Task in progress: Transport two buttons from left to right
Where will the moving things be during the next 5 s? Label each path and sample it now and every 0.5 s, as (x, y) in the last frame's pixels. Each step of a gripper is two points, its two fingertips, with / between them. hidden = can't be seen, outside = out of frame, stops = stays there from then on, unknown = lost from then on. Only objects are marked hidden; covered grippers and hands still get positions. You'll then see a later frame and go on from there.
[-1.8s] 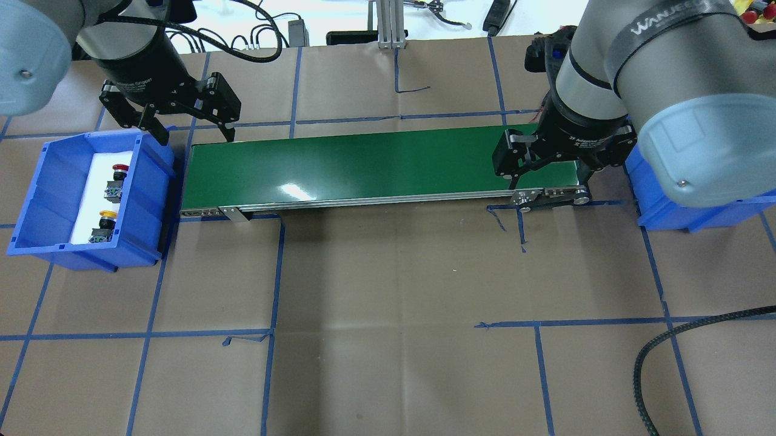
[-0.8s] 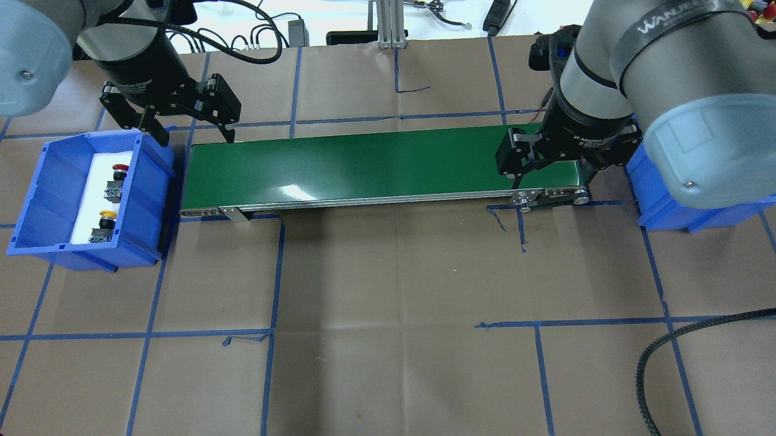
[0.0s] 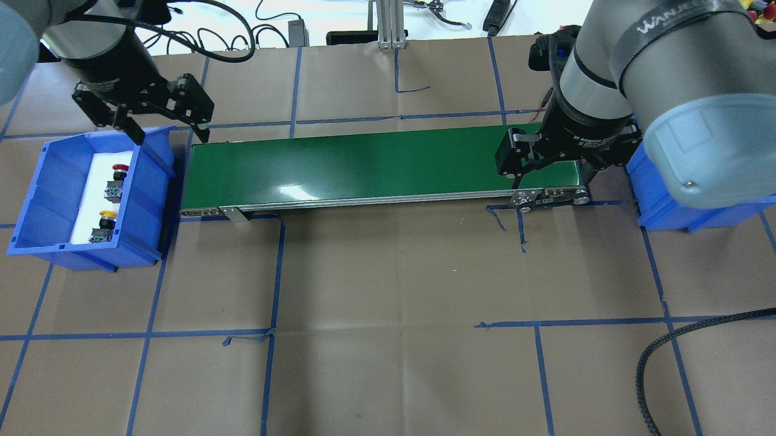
yellow-capped push button: (103, 226) (103, 226) (103, 226) (103, 226) (103, 226) (103, 226) (103, 226) (103, 226) (71, 203) (18, 162) (61, 116)
robot's left gripper: (104, 137)/(164, 134) outside/(54, 156) outside/(35, 190) (20, 210)/(68, 207) (52, 223)/(96, 222) (77, 235)/(118, 234) (80, 236)/(120, 235) (89, 234)/(107, 234) (50, 203)/(70, 202) outside/(17, 164) (47, 123)/(69, 122)

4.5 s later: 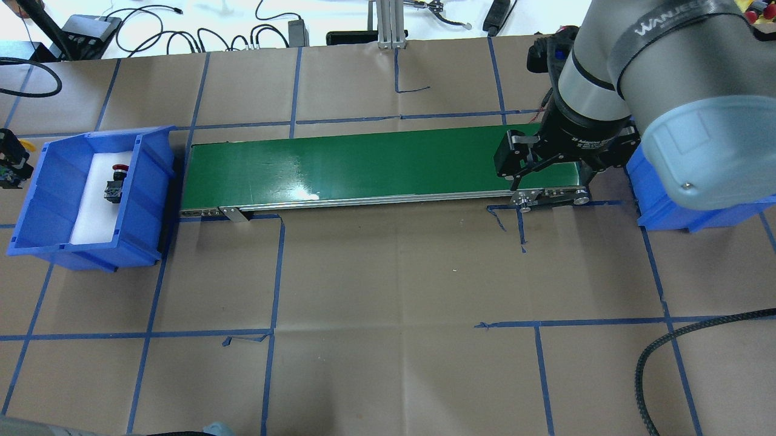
yellow-capped push button: (15, 166) (57, 120) (153, 109) (206, 134) (224, 151) (232, 164) (243, 167) (256, 167) (266, 166) (276, 166) (287, 165)
robot's left gripper: outside/(19, 168) (38, 126)/(60, 126) (141, 113)/(163, 113) (197, 141)/(217, 140) (218, 164)/(237, 163) (221, 173)/(241, 172) (196, 153)/(239, 150) (153, 121)/(205, 116) (128, 117)/(182, 113) (49, 128)/(101, 125) (8, 144)/(57, 141)

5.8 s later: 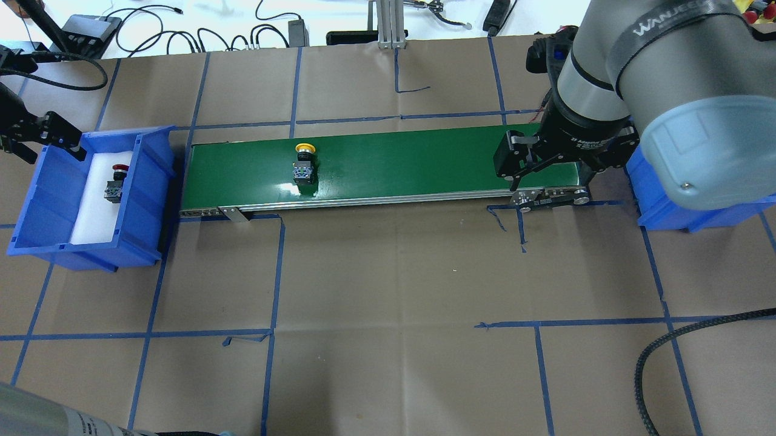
yellow-capped push button: (304, 163) (315, 163) (325, 162) (333, 162) (340, 162) (354, 161) (362, 160) (377, 159) (385, 158) (398, 157) (411, 157)
red-capped push button: (116, 183) (116, 183) (116, 183) (116, 183) (116, 182) (111, 178) (96, 166) (62, 148) (82, 140) (150, 142) (193, 151)
robot's left gripper: (27, 155)/(74, 153) (60, 175)/(104, 173) (79, 185)/(120, 184) (87, 190)/(127, 188) (99, 190)/(122, 189) (94, 181)/(112, 180) (64, 165)/(84, 164) (34, 152)/(55, 151) (91, 142)/(113, 141) (157, 145)/(178, 144) (188, 164)/(208, 162)

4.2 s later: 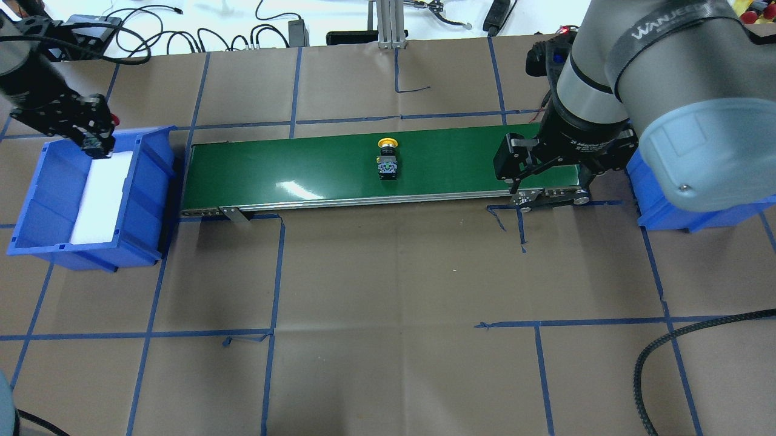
yellow-capped push button: (388, 157) (403, 157) (415, 157) (426, 156) (437, 155) (448, 154) (459, 154) (471, 153) (482, 153) (491, 153) (505, 146)
red-capped push button: (102, 137) (176, 144) (198, 155) (214, 165) (229, 172) (240, 171) (251, 171) (263, 170) (274, 170) (282, 169) (292, 168)
robot's left gripper: (121, 139)/(143, 138) (168, 151)/(189, 150) (196, 170)/(215, 169) (205, 180)/(223, 179) (182, 162)/(223, 159) (151, 142)/(203, 136) (160, 138)/(219, 132) (163, 141)/(222, 136) (165, 147)/(224, 142) stops
robot's right gripper: (514, 188)/(579, 183) (513, 189)/(577, 185) (513, 189)/(577, 185) (513, 190)/(577, 185) (512, 188)/(576, 184) (502, 163)/(562, 160) (486, 134)/(539, 133) (479, 119)/(528, 119) (472, 135)/(518, 136) (470, 148)/(514, 150) (481, 153)/(516, 154)

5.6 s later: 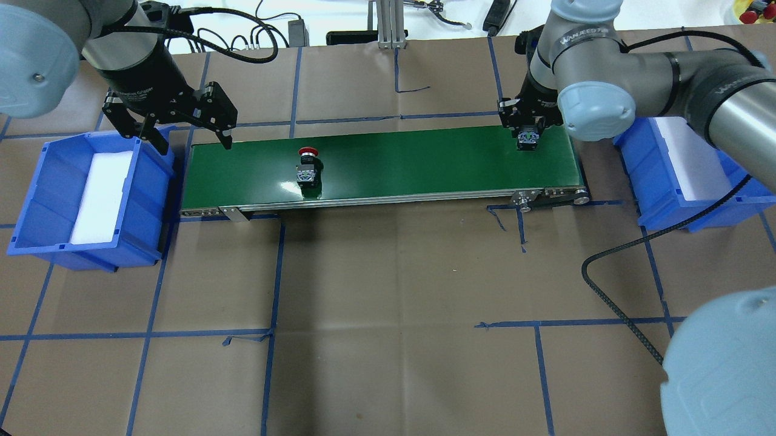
yellow-capped push button: (527, 131) (629, 106) (663, 115) (716, 147) (707, 163) (699, 178) (694, 187) stops
red-capped push button: (307, 167) (318, 166) (324, 166) (339, 165) (350, 164) (361, 164) (372, 163) (384, 163) (395, 162) (404, 162) (413, 161)
robot's right gripper: (514, 133)/(535, 132) (605, 105)/(629, 103) (705, 117)/(728, 112) (704, 157)/(725, 151) (692, 187)/(711, 183) (686, 195)/(705, 191) (682, 187)/(719, 180) (706, 156)/(756, 145) (698, 121)/(755, 112) (614, 103)/(677, 102) (534, 113)/(595, 109)

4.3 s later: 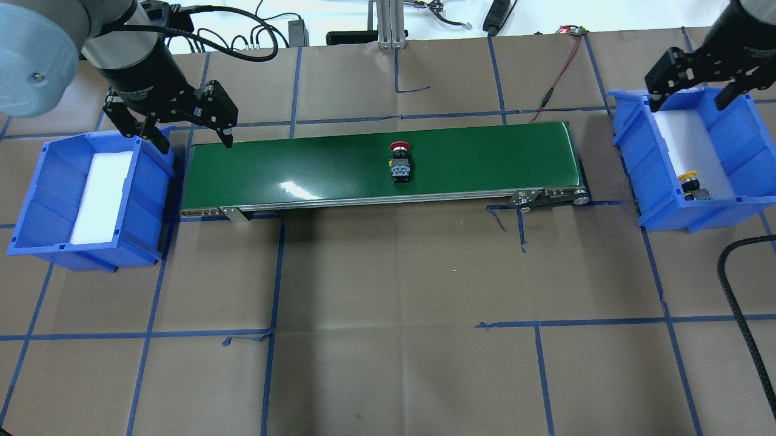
red-capped push button: (400, 162) (410, 161) (419, 160) (431, 160) (442, 159) (449, 159) (459, 158) (470, 157) (480, 157) (508, 147) (567, 118)
robot's right gripper: (652, 105)/(714, 103) (550, 111)/(612, 108) (526, 114)/(586, 110) (513, 114)/(568, 113) (493, 114)/(543, 117) (491, 121)/(538, 124) (488, 134)/(534, 138) (476, 140)/(521, 144) (468, 145)/(511, 149) (473, 156)/(510, 158) (506, 153)/(527, 152)

